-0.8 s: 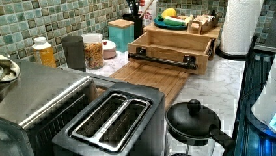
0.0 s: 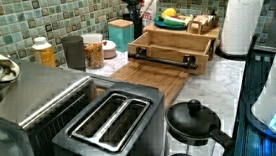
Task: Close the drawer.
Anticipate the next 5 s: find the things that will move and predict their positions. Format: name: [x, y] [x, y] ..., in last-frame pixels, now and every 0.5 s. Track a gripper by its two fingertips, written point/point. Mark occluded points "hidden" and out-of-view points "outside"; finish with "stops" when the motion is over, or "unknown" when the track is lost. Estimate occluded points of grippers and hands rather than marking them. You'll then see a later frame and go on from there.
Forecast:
wooden drawer with black handle: [172, 51] [172, 51] [172, 51] [172, 51] [172, 51] [172, 51] [173, 50] [177, 45] [181, 39] stops
robot gripper: [135, 23]/[138, 22] [135, 37]/[138, 36] [135, 54]/[138, 54] [137, 67]/[140, 67] [143, 71]/[146, 71] [149, 69]/[152, 69] [152, 66]/[155, 66] [158, 59]/[161, 59] [165, 52]/[167, 52] stops

